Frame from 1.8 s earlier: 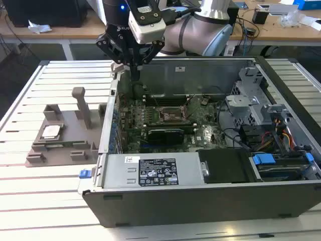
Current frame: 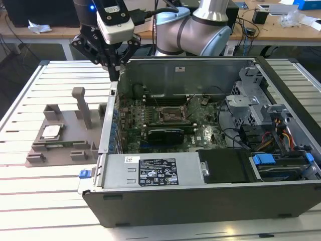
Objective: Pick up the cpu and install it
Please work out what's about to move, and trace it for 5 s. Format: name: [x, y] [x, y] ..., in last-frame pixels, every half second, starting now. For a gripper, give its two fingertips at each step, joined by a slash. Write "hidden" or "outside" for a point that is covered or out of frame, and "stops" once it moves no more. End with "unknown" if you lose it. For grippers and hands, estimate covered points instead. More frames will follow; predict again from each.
gripper: [115, 79]/[114, 79] [110, 80]/[109, 80] [103, 80]/[103, 80] [97, 80]/[97, 80] [92, 80]/[91, 80] [87, 80]/[87, 80] [85, 80]/[84, 80] [82, 80]/[82, 80] [80, 80]/[80, 80] [78, 80]/[78, 80] [75, 80]/[75, 80]

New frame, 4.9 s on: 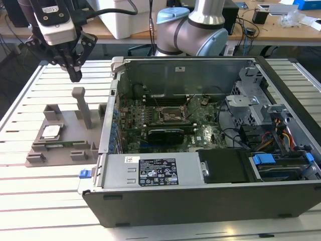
gripper: [76, 80]/[76, 80] [71, 80]/[71, 80] [66, 80]/[66, 80] [61, 80]/[61, 80] [53, 81]/[53, 81] [43, 81]/[43, 81] [31, 81]/[30, 81] [21, 81]/[21, 81] [15, 81]/[14, 81] [8, 82]/[8, 81] [6, 82]/[5, 82]

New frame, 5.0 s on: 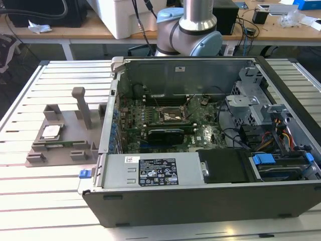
gripper: [6, 82]/[5, 82] [5, 82]/[5, 82] [5, 82]/[5, 82] [12, 81]/outside [19, 79]/outside [19, 80]/outside [20, 80]/outside [21, 83]/outside [22, 84]/outside stops

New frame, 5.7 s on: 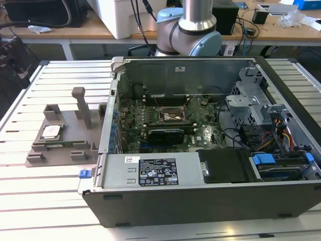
gripper: [24, 87]/outside [25, 88]/outside [25, 90]/outside [26, 91]/outside [27, 92]/outside [28, 93]/outside [30, 97]/outside [34, 100]/[4, 101] [37, 102]/[7, 103] [39, 103]/[10, 104] [40, 104]/[11, 106]

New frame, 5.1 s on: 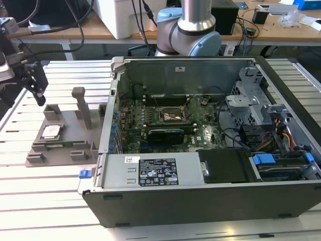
gripper: [40, 105]/[12, 106] [41, 106]/[12, 107] [42, 107]/[13, 109] [43, 109]/[15, 111] [45, 112]/[17, 114] [48, 116]/[21, 118] [51, 119]/[24, 121] [52, 121]/[26, 123] [54, 124]/[28, 126] [56, 126]/[30, 128] [59, 126]/[34, 128]

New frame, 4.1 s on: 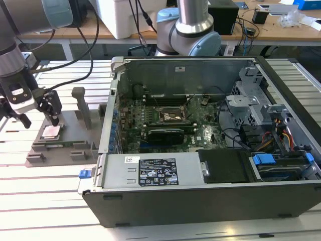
silver square CPU: [51, 132] [51, 132] [51, 132] [51, 132] [51, 132] [50, 130] [49, 129] [48, 128] [47, 127] [45, 123] [41, 118]
gripper: [54, 125]/[29, 127] [56, 127]/[31, 129] [59, 127]/[35, 128] [60, 130]/[36, 132] [61, 132]/[38, 133] [61, 132]/[38, 134] [58, 133]/[42, 134] [58, 133]/[42, 134] [56, 130]/[40, 131] [53, 123]/[36, 124] [49, 117]/[32, 118]

